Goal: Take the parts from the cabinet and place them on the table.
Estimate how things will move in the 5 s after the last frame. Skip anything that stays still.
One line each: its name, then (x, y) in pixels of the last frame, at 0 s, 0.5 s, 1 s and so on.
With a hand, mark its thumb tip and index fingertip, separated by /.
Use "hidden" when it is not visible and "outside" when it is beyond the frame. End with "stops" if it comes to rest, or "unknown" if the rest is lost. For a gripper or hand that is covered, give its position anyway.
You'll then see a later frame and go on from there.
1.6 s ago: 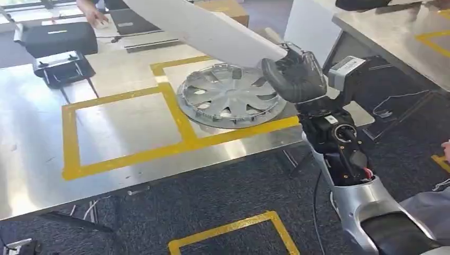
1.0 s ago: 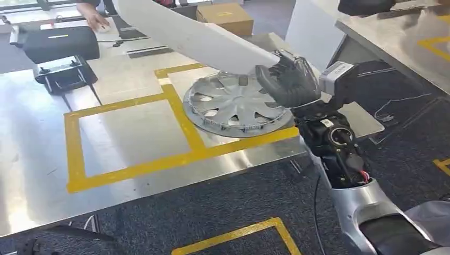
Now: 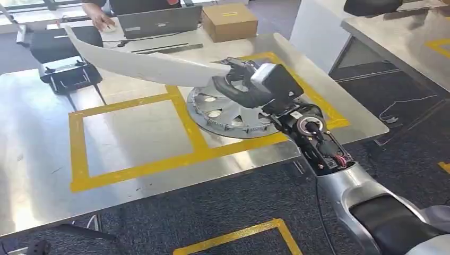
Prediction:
white curved plastic panel: (148, 66) (139, 90) (130, 115) (126, 127) (123, 137) (120, 147) (114, 146) (111, 154) (107, 156) (103, 154) (110, 148)
right grey robot hand: (216, 80)/(225, 62) (190, 98)/(192, 82) (164, 117)/(159, 102) (158, 125)/(148, 109) (157, 129)/(143, 111) (156, 134)/(138, 114) (146, 125)/(139, 97) (128, 97)/(124, 77) (199, 60)/(162, 59) (248, 63)/(200, 57) (271, 62)/(220, 48)
seated person's hand: (114, 24)/(109, 30) (114, 24)/(109, 29) (114, 24)/(108, 29) (114, 24)/(108, 29) (113, 24)/(108, 29) (113, 23)/(108, 29) (113, 23)/(108, 29) (112, 24)/(106, 29) (108, 25)/(103, 30) (98, 15)/(95, 20) (105, 17)/(101, 22)

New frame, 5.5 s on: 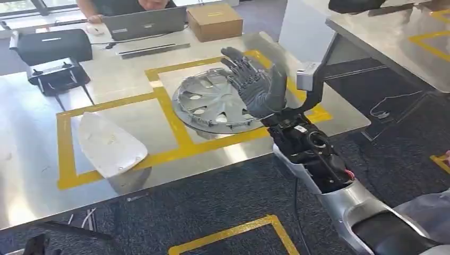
white curved plastic panel: (110, 144) (115, 139) (112, 132) (114, 124) (117, 112) (120, 99) (123, 85) (123, 72) (111, 58) (124, 46) (118, 43)
right grey robot hand: (278, 66)/(223, 51) (287, 66)/(229, 49) (285, 70)/(229, 54) (290, 63)/(233, 45) (285, 61)/(228, 44) (285, 62)/(229, 45) (288, 63)/(232, 46) (293, 61)/(237, 44) (288, 56)/(233, 41) (291, 56)/(238, 40) (292, 56)/(241, 41)
seated person's hand: (102, 18)/(97, 22) (110, 16)/(105, 20) (107, 13)/(103, 18) (113, 11)/(109, 15) (116, 6)/(112, 10) outside outside outside outside outside outside
standing person's hand: outside outside (446, 137)/(448, 147) (444, 130)/(446, 140) (438, 118)/(440, 128) outside outside outside outside outside outside

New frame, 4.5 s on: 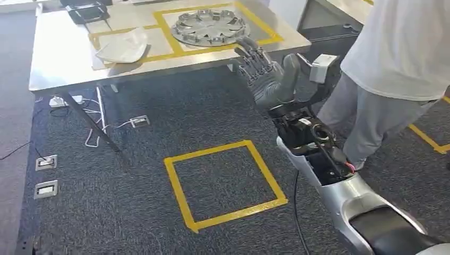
white curved plastic panel: (124, 46) (118, 43) (107, 42) (80, 44) (66, 46) (34, 52) (23, 54) (2, 61) (1, 61) hidden hidden
right grey robot hand: (291, 56)/(238, 40) (292, 56)/(241, 41) (293, 56)/(243, 42) (295, 59)/(244, 44) (303, 66)/(253, 50) (319, 65)/(270, 53) (331, 68)/(280, 50) (334, 64)/(284, 44) (335, 62)/(285, 41) (342, 67)/(291, 47) (349, 73)/(298, 53)

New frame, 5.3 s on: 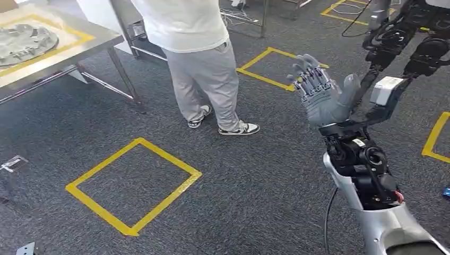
right grey robot hand: (353, 76)/(302, 56) (348, 68)/(296, 46) (343, 56)/(292, 33) (334, 54)/(284, 34) (333, 56)/(284, 36) (339, 64)/(290, 44) (346, 73)/(296, 53) (348, 79)/(298, 57) (352, 78)/(301, 55) (348, 68)/(298, 45) (347, 61)/(299, 39)
standing person's hand: outside outside outside outside outside outside outside outside outside (134, 42)/(134, 48) (131, 58)/(130, 66)

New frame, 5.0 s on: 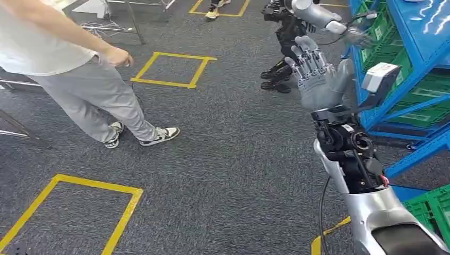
right grey robot hand: (347, 61)/(299, 39) (338, 60)/(293, 38) (341, 60)/(294, 39) (339, 59)/(292, 39) (340, 64)/(294, 45) (342, 70)/(294, 51) (355, 78)/(306, 58) (363, 79)/(313, 57) (365, 72)/(317, 48) (346, 61)/(301, 40) (346, 66)/(303, 46)
standing person's hand: (131, 58)/(130, 66) (96, 75)/(97, 85) (86, 71)/(89, 80) (57, 75)/(63, 84) outside outside outside outside outside outside outside

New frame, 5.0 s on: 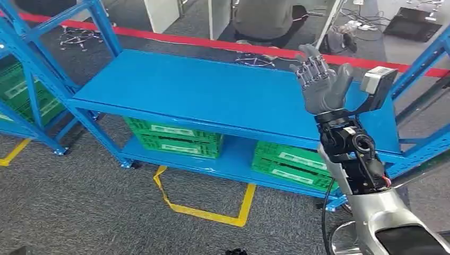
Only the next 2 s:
right grey robot hand: (346, 66)/(303, 46) (344, 66)/(302, 46) (341, 66)/(301, 46) (337, 66)/(298, 48) (323, 69)/(290, 55)

